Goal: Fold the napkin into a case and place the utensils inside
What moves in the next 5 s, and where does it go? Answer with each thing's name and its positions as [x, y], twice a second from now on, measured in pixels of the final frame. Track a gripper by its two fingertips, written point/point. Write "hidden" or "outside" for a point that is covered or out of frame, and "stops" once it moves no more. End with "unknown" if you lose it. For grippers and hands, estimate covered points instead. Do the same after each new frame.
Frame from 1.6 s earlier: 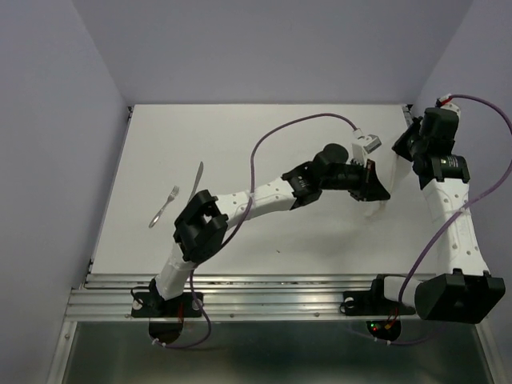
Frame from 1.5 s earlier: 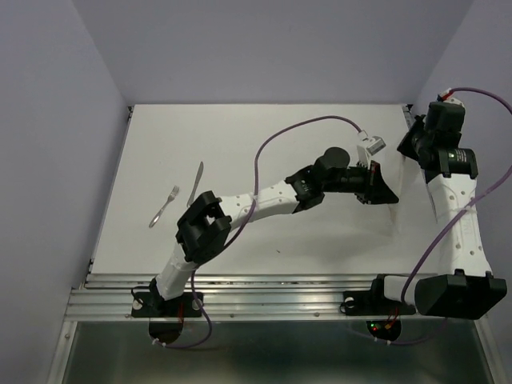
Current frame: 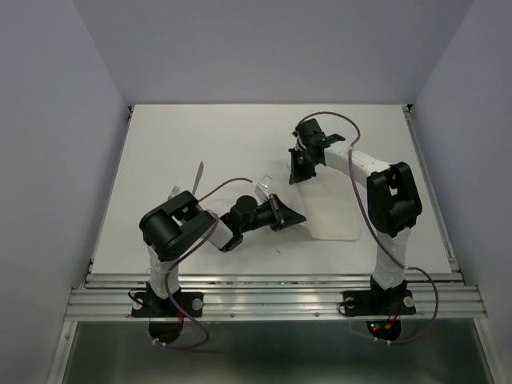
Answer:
white cloth napkin: [325, 202] [317, 201] [304, 193] [296, 188] [292, 190] [289, 192] stops
robot's left gripper: [306, 218]/[306, 218] [300, 225]/[303, 222] [294, 217]/[303, 216] [238, 187]/[252, 182] [229, 203]/[231, 201] [242, 198]/[242, 198] [245, 194]/[245, 194] [240, 191]/[240, 191] [234, 183]/[234, 183] [239, 192]/[239, 192] [238, 192]/[238, 192]
robot's right gripper: [292, 180]/[292, 180] [283, 180]/[283, 180] [277, 166]/[277, 166] [261, 168]/[261, 168] [252, 180]/[252, 180] [252, 183]/[252, 183] [248, 185]/[256, 182] [243, 183]/[254, 180] [244, 180]/[254, 178] [240, 182]/[249, 179] [248, 183]/[248, 183]

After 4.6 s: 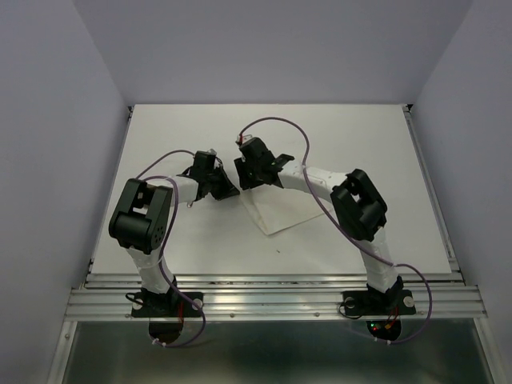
white cloth napkin: [286, 194] [286, 194] [282, 194] [277, 194] [274, 195] [272, 195] [270, 195] stops
robot's left gripper: [238, 192]/[238, 192] [238, 192]/[238, 192] [238, 191]/[238, 191] [238, 191]/[238, 191] [231, 189]/[231, 189] [231, 196]/[231, 196] [233, 195]/[233, 195] [229, 196]/[229, 196] [215, 196]/[232, 183] [221, 198]/[233, 188] [225, 196]/[226, 195]
robot's right gripper: [241, 183]/[248, 181] [248, 183]/[248, 183] [244, 182]/[244, 182] [239, 185]/[239, 185] [237, 186]/[237, 186] [237, 186]/[237, 186] [234, 183]/[234, 183] [229, 186]/[238, 182] [255, 194]/[268, 190] [266, 192]/[279, 189] [266, 193]/[279, 190]

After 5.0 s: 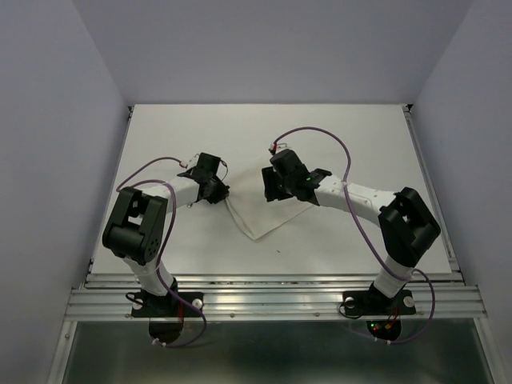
white cloth napkin: [268, 198] [268, 198] [268, 198] [269, 196] [269, 196] [270, 196] [272, 162] [277, 153] [282, 179] [293, 164] [290, 166]
robot's left gripper: [225, 196]/[226, 195] [225, 196]/[225, 196] [225, 197]/[225, 197] [225, 197]/[225, 197] [225, 197]/[225, 197] [226, 197]/[226, 197] [247, 160]/[247, 160] [253, 177]/[253, 177] [247, 196]/[247, 196] [275, 143]/[275, 143] [255, 176]/[263, 174]
robot's right gripper: [266, 193]/[279, 190] [240, 222]/[255, 211] [244, 231]/[249, 226] [247, 227]/[254, 221] [248, 232]/[257, 225] [256, 231]/[256, 231] [290, 184]/[290, 184] [300, 193]/[300, 193] [291, 214]/[291, 214] [318, 162]/[318, 162] [297, 200]/[305, 197]

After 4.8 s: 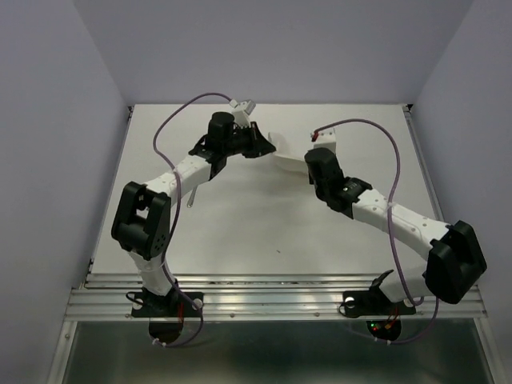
white cloth napkin: [294, 155] [280, 187] [280, 187] [281, 187] [281, 187] [277, 189] stops
robot's left gripper: [274, 148]/[274, 148] [225, 178]/[244, 172] [228, 191]/[228, 191] [231, 198]/[231, 198] [233, 198]/[233, 198] [234, 197]/[234, 197] [234, 197]/[234, 197] [224, 194]/[224, 194] [232, 197]/[232, 197] stops
robot's right gripper: [319, 164]/[319, 164] [286, 217]/[307, 210] [265, 201]/[275, 197] [245, 200]/[254, 194] [245, 195]/[247, 194] [243, 189]/[243, 189] [239, 189]/[239, 189] stops

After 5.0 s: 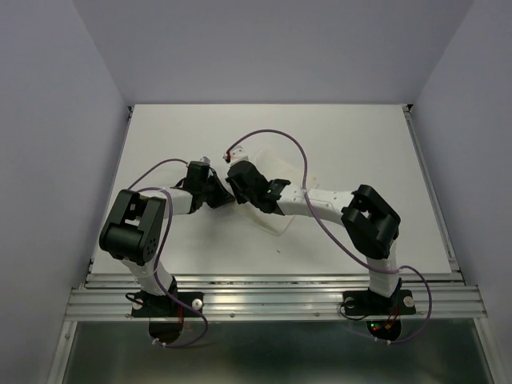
white cloth napkin: [274, 191] [269, 193] [266, 194] [265, 195] [265, 195] [266, 193] [277, 176] [282, 171] stops
robot's left gripper: [233, 198]/[233, 198] [234, 198]/[234, 198] [223, 206]/[223, 206] [207, 208]/[223, 198] [216, 207]/[225, 200] [221, 206]/[221, 206] [239, 185]/[239, 185] [241, 182]/[252, 177] [236, 186]/[248, 181] [241, 188]/[241, 188] [240, 188]/[240, 188]
robot's right gripper: [238, 188]/[238, 188] [233, 189]/[233, 189] [226, 197]/[234, 193] [251, 189]/[260, 186] [258, 213]/[272, 208] [262, 219]/[271, 214] [289, 195]/[291, 195] [291, 192]/[304, 194] [291, 201]/[297, 201] [291, 203]/[291, 203] [283, 200]/[289, 200]

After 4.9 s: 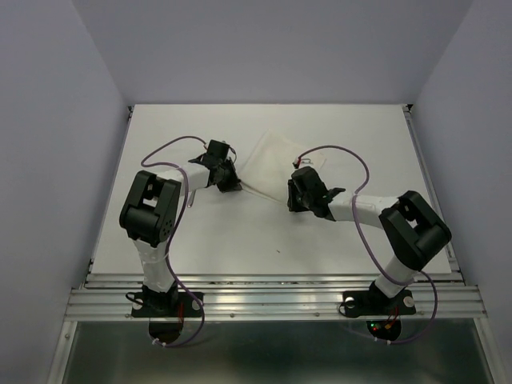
robot's left gripper: [241, 188]/[241, 188] [234, 180]/[234, 180] [238, 185]/[238, 185] [239, 186]/[239, 186] [241, 185]/[241, 185] [242, 184]/[242, 184] [232, 192]/[232, 192] [226, 190]/[226, 190] [232, 184]/[232, 184] stops
robot's right gripper: [288, 203]/[293, 202] [257, 174]/[263, 173] [240, 182]/[246, 180] [245, 183]/[246, 182] [247, 181]/[247, 181] [242, 184]/[242, 184] [239, 190]/[239, 190] [235, 194]/[243, 191] [255, 189]/[262, 187] [263, 199]/[271, 197] [245, 198]/[255, 192]

